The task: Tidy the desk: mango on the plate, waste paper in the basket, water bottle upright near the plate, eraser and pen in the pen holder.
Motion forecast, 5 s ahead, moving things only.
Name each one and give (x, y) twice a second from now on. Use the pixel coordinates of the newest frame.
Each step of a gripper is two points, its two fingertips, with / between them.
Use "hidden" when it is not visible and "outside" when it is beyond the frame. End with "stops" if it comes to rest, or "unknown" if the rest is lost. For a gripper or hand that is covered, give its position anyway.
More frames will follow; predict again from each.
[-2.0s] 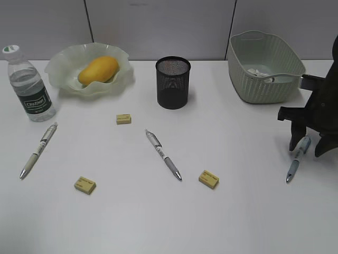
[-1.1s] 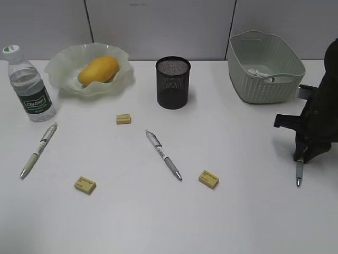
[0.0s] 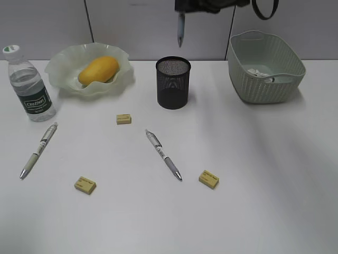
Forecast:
blue pen: (182, 15) (179, 25) (176, 36) (174, 54) (171, 75) stops
robot's right gripper: (181, 6)/(186, 8) outside (177, 34)/(182, 34) (171, 57)/(176, 57) (164, 53)/(184, 52) (186, 76)/(206, 70) (223, 90)/(244, 81) (255, 59)/(281, 49) (335, 164)/outside outside outside

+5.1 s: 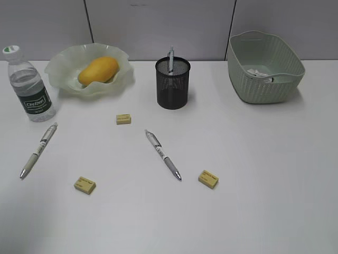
beige pen: (39, 151) (39, 151) (39, 151) (39, 151) (39, 151) (37, 151) (39, 149) (69, 120) (121, 63) (164, 21) (170, 43)
robot's left gripper: outside outside/(8, 123) (15, 138)/(40, 142) (28, 144)/(49, 147) (31, 149)/(47, 151) (34, 150)/(44, 151) (36, 152)/(40, 153) (65, 105)/(69, 106) (127, 29)/(132, 29) (164, 19)/(168, 19) (169, 46)/(173, 46)

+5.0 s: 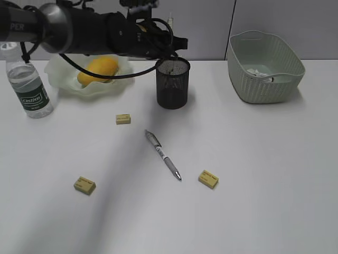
beige pen: (171, 45) (171, 60) (171, 72) (171, 75) (171, 75) (171, 75) (171, 75) (171, 75) (171, 75) (171, 75) hidden
robot's left gripper: (169, 48)/(173, 48) (163, 51)/(181, 51) (159, 29)/(180, 30) (113, 70)/(135, 78) (80, 41)/(102, 48) (12, 123)/(35, 134) outside outside outside stops
robot's right gripper: outside outside outside outside outside outside outside outside (275, 129)/(300, 116) (182, 102)/(204, 91) (153, 133)/(171, 122)

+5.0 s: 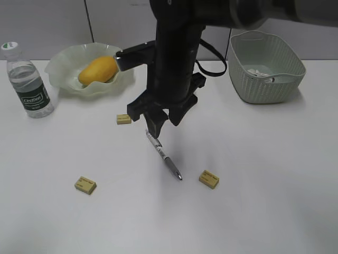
grey pen: (163, 155) (163, 155) (163, 155) (159, 122) (153, 68) (153, 21) (170, 0) (166, 3) (160, 17) (153, 31) (165, 42)
robot's right gripper: (153, 133)/(171, 122) (152, 152)/(170, 142) (150, 150)/(165, 142) (158, 157)/(165, 154) (141, 114)/(146, 112) (152, 15)/(157, 13) outside outside (178, 17)/(183, 16) (152, 30)/(156, 28) (163, 46)/(168, 44)

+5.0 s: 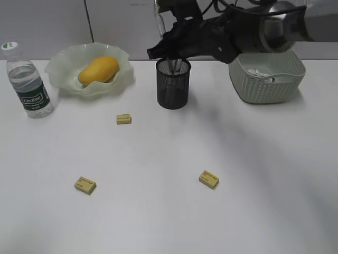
grey pen: (165, 42) (166, 68) (166, 75) stops
robot's left gripper: outside outside outside outside outside outside outside (29, 116)/(50, 129) (72, 96)/(90, 103) (96, 101)/(116, 109) (107, 108)/(130, 113)
robot's right gripper: (163, 46)/(168, 44) (162, 52)/(181, 45) (196, 41)/(218, 34) (223, 98)/(242, 87) (225, 101)/(247, 92) (243, 107)/(266, 98) (268, 91)/(293, 82) (334, 181)/outside outside outside outside

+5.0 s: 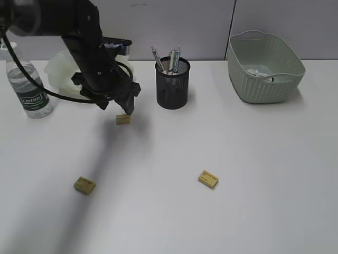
yellow eraser: (124, 119) (124, 119) (124, 119) (123, 119) (119, 122) (132, 64) (149, 59) (167, 53) hidden hidden hidden
robot's left gripper: (107, 107)/(129, 112) (111, 113)/(133, 117) (112, 119)/(132, 120) (116, 119)/(132, 119) (114, 122)/(126, 122) (127, 64)/(140, 63) (160, 41)/(173, 38) (165, 52)/(178, 50) (162, 54)/(180, 50) (150, 43)/(170, 43) (135, 19)/(158, 20)

